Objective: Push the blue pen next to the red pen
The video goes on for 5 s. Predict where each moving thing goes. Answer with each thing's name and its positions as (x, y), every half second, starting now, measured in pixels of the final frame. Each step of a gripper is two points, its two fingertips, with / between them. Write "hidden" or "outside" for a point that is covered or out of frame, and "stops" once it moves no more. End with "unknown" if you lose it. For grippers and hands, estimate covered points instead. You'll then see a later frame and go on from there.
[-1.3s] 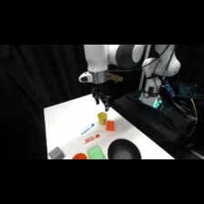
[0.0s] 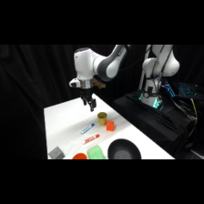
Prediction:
blue pen: (88, 129) (88, 129) (88, 129) (88, 129) (88, 129) (88, 129) (88, 130) (87, 130) (88, 130) (89, 131) (92, 134)
gripper: (85, 104)/(92, 110) (81, 107)/(87, 113) (80, 112)/(86, 117) (81, 116)/(87, 122) (82, 120)/(89, 126) (82, 121)/(89, 126) (84, 124)/(91, 129) (83, 123)/(90, 128) (82, 120)/(88, 126) (83, 121)/(89, 126) (85, 126)/(92, 131)

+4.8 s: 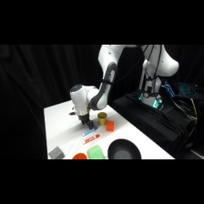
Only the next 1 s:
blue pen: (90, 132) (94, 138) (96, 140)
red pen: (91, 139) (92, 142) (94, 144)
gripper: (84, 123)/(91, 129) (86, 129)/(94, 135) (90, 130)/(99, 138)

